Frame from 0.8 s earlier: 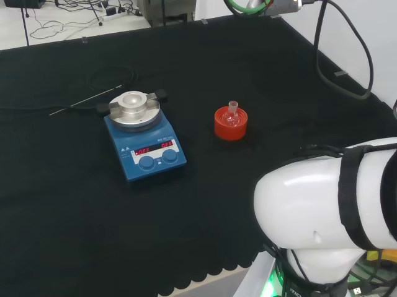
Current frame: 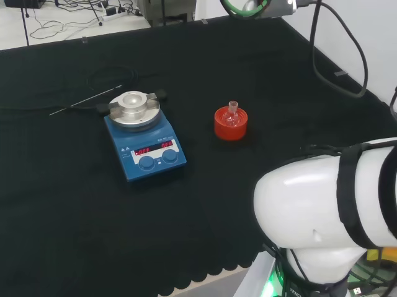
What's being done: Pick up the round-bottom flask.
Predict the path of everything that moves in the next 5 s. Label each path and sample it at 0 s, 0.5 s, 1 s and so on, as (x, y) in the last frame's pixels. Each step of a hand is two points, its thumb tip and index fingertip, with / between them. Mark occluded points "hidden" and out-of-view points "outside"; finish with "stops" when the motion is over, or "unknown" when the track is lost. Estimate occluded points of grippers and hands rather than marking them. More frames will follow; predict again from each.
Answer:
white and black robot hand: outside outside outside (222, 29)/(235, 12) (225, 59)/(237, 39) (233, 68)/(243, 49) (233, 86)/(244, 67) (231, 102)/(241, 82) (229, 109)/(240, 87) (228, 114)/(238, 92) (227, 114)/(236, 93)

